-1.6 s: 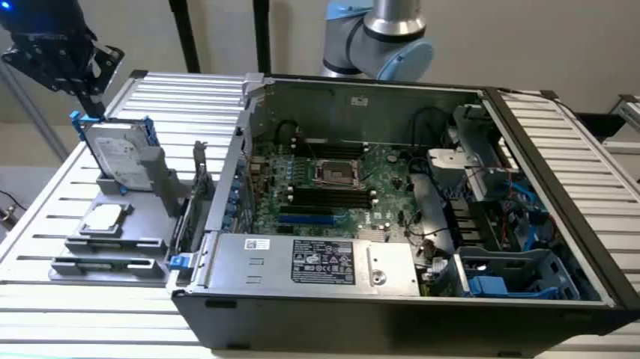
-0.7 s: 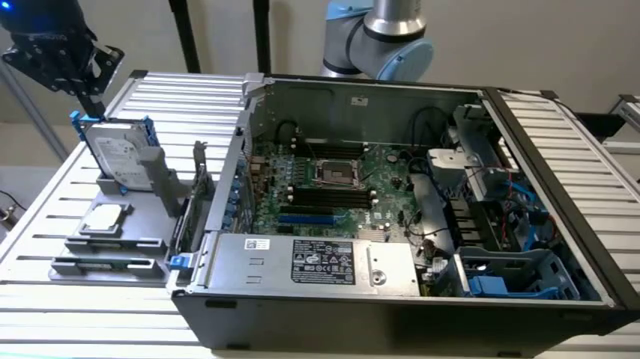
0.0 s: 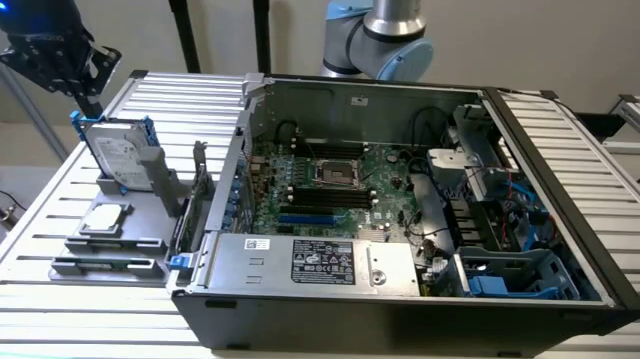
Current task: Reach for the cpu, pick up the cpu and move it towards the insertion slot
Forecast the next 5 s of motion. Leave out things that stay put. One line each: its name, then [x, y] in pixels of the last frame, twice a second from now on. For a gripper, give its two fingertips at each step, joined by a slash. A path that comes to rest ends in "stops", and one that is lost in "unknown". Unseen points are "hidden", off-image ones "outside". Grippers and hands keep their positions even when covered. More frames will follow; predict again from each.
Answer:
gripper: [97, 116]/[97, 116] [84, 120]/[84, 120] [73, 125]/[73, 125] [64, 130]/[64, 130] [56, 134]/[56, 134] [54, 135]/[54, 135] [58, 136]/[50, 135] [67, 136]/[40, 135] [75, 138]/[31, 137] [79, 145]/[30, 143] [82, 152]/[33, 151]

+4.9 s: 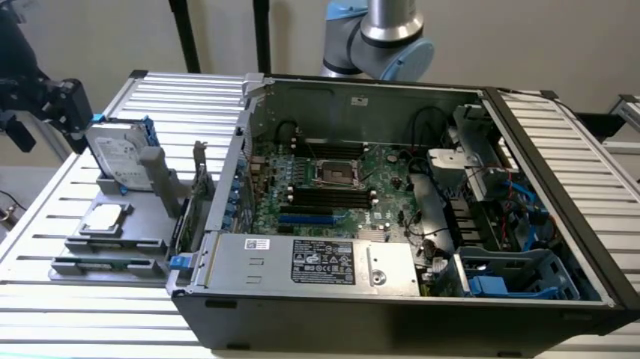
gripper: [81, 151]/[32, 149] [85, 158]/[37, 156] [91, 164]/[43, 162] [94, 169]/[47, 168] [97, 174]/[50, 173] [99, 179]/[54, 178] [102, 183]/[57, 182] [105, 187]/[60, 186] [107, 191]/[64, 190] [110, 194]/[67, 193] [112, 198]/[70, 196]

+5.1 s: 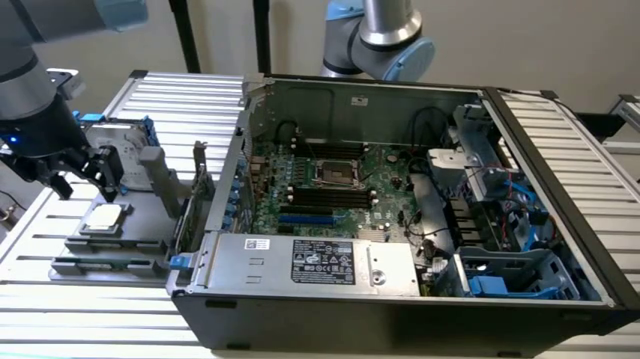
gripper: [112, 199]/[71, 197] [114, 202]/[73, 200] [117, 205]/[77, 203] [118, 208]/[79, 207] [119, 210]/[80, 209] [120, 212]/[81, 211] [121, 213]/[82, 212] [121, 214]/[83, 213] stops

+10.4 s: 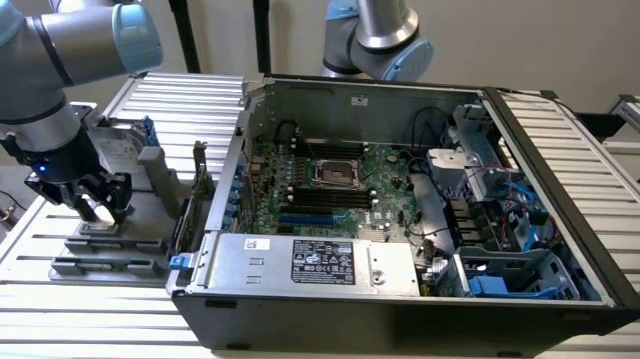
square silver CPU: [104, 217] [104, 217] [102, 214] [97, 206] [91, 195] [93, 186] [94, 177] [96, 167] [103, 159] [114, 150] [127, 140]
gripper: [121, 218]/[90, 217] [120, 219]/[92, 218] [118, 217]/[90, 216] [114, 210]/[85, 210] [110, 202]/[80, 201] [106, 193]/[75, 192] [106, 183]/[74, 182] [114, 173]/[80, 172] [124, 163]/[90, 161] [137, 154]/[102, 152] [151, 145]/[115, 143]

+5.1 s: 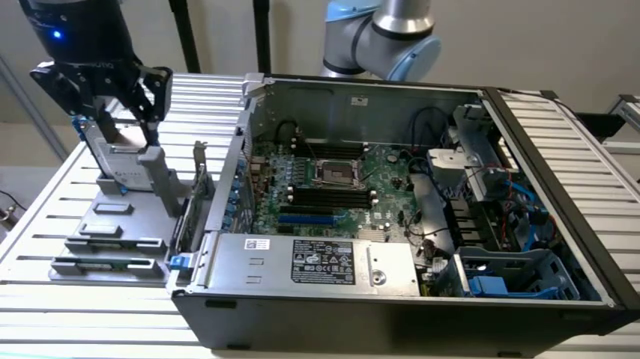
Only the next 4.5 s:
square silver CPU: [130, 139] [145, 131] [162, 127] [181, 124] [200, 123] [218, 123] [237, 123] [256, 124] [274, 124] [291, 125]
gripper: [154, 143]/[118, 141] [169, 134]/[132, 132] [186, 129]/[149, 127] [204, 128]/[168, 126] [223, 127]/[187, 125] [241, 127]/[205, 125] [259, 127]/[224, 125] [277, 128]/[242, 126] [295, 129]/[260, 127] [311, 129]/[277, 127]

